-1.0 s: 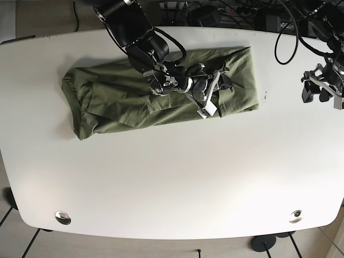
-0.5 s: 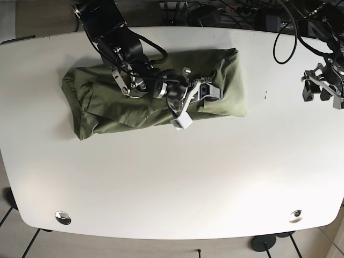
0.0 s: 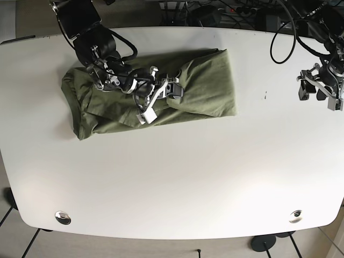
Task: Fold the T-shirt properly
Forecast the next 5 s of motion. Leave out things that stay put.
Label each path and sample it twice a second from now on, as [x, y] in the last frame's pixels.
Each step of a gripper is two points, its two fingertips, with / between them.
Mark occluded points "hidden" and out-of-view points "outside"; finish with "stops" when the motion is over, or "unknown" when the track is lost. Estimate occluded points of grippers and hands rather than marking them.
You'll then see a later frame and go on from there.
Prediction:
olive green T-shirt: [149, 91] [152, 93] [155, 96] [158, 98] [159, 101] [159, 104] [181, 105] [192, 103] [194, 102] [198, 101] [202, 97]
robot's left gripper: [318, 98]/[303, 98] [260, 118]/[243, 110] [216, 97]/[212, 94] [234, 101]/[231, 99] [234, 101]/[232, 99] [225, 102]/[222, 100] [216, 102]/[213, 101] [215, 102]/[213, 101] [296, 104]/[293, 104] [328, 86]/[325, 86] [283, 93]/[280, 92]
robot's right gripper: [180, 97]/[179, 97] [173, 106]/[154, 109] [74, 127]/[60, 122] [70, 104]/[57, 98] [106, 104]/[103, 104] [110, 115]/[108, 116] [169, 122]/[168, 123] [215, 100]/[208, 106] [216, 98]/[200, 113] [268, 76]/[254, 94] [192, 114]/[185, 116]

